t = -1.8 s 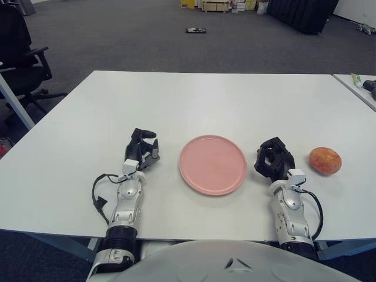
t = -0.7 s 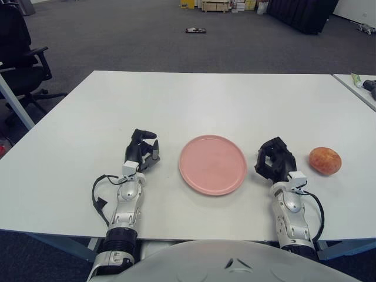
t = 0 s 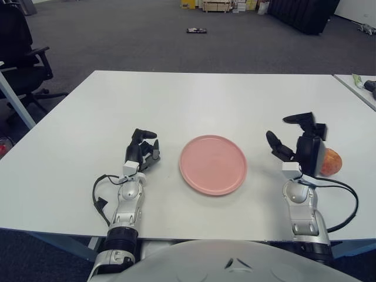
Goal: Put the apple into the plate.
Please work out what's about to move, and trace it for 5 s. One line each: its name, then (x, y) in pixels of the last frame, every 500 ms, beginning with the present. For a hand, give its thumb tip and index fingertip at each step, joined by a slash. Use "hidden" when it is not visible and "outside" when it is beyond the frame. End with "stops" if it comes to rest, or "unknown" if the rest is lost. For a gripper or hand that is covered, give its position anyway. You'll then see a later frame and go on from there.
red-orange apple: (325, 161) hidden (325, 161) (325, 161) (325, 160) (323, 157) (320, 152) (320, 149) (324, 150) (325, 148) (316, 143)
right robot hand: (269, 132)/(284, 120) (287, 126)/(329, 102) (301, 128)/(362, 103) (301, 135)/(364, 117) (299, 144)/(357, 134) (299, 147)/(356, 142) (299, 147)/(355, 148) (302, 148)/(352, 153) (308, 150)/(349, 153) (315, 152)/(340, 152) (314, 153)/(329, 151)

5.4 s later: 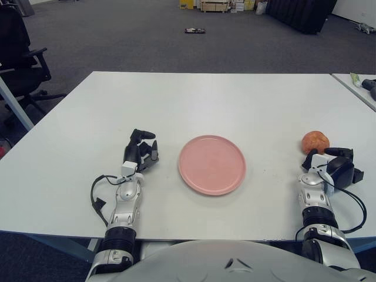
red-orange apple: (316, 143) (316, 143) (316, 143) (314, 141) (313, 138) (313, 138) (313, 138) (314, 138) (315, 138) hidden (315, 136)
right robot hand: (315, 149)/(325, 150) (316, 149)/(326, 150) (311, 145)/(322, 146) (300, 136)/(327, 135) (293, 133)/(338, 126) (291, 131)/(341, 122) (296, 127)/(345, 117) (298, 125)/(343, 117) (297, 126)/(336, 117) (293, 128)/(322, 119) (291, 130)/(313, 122)

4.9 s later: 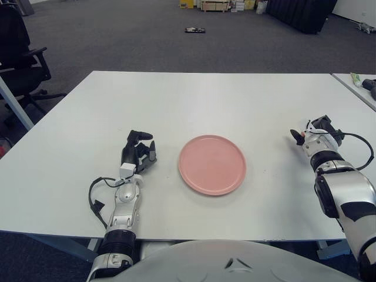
red-orange apple: (315, 136) (315, 136) (314, 136) (314, 134) (311, 134) (306, 134) (299, 132) (292, 128) stops
right robot hand: (291, 130)/(313, 122) (291, 129)/(312, 122) (292, 128)/(311, 122) (295, 127)/(310, 122) (298, 124)/(310, 122) (301, 122)/(309, 122) (303, 120)/(309, 120) (307, 117)/(311, 118) (299, 115)/(305, 113) (288, 113)/(298, 108) (277, 122)/(310, 109)

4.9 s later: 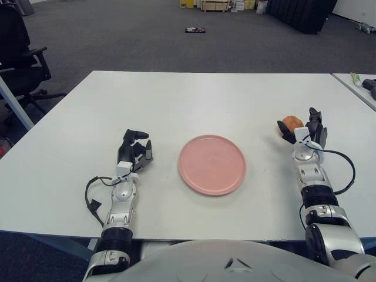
right robot hand: (278, 121)/(311, 108) (273, 128)/(307, 110) (270, 131)/(306, 112) (271, 132)/(305, 113) (271, 127)/(300, 109) (273, 128)/(290, 116) (274, 126)/(288, 119) (277, 125)/(289, 117) (278, 119)/(290, 112) (279, 108)/(289, 102) (280, 103)/(290, 97)

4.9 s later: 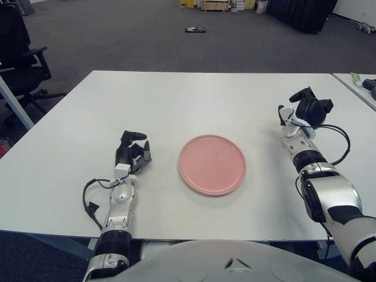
red-orange apple: (295, 132) hidden (295, 134) (295, 134) (295, 134) (294, 134) (294, 134) (295, 134) (295, 134) (299, 133) (303, 133)
right robot hand: (280, 106)/(290, 100) (277, 95)/(286, 89) (260, 96)/(269, 88) (246, 103)/(251, 92) (256, 109)/(264, 95) (265, 123)/(297, 102) (268, 126)/(311, 109) (272, 131)/(317, 117) (277, 134)/(324, 126) (285, 133)/(327, 131) (292, 133)/(327, 131)

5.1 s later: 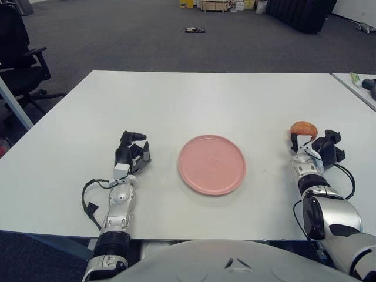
right robot hand: (293, 133)/(327, 131) (293, 133)/(322, 130) (285, 128)/(311, 121) (281, 126)/(305, 119) (278, 125)/(299, 118) (278, 124)/(297, 118) (279, 123)/(297, 118) (281, 122)/(298, 118) (283, 123)/(298, 119) (287, 122)/(297, 119) (287, 118)/(297, 116)

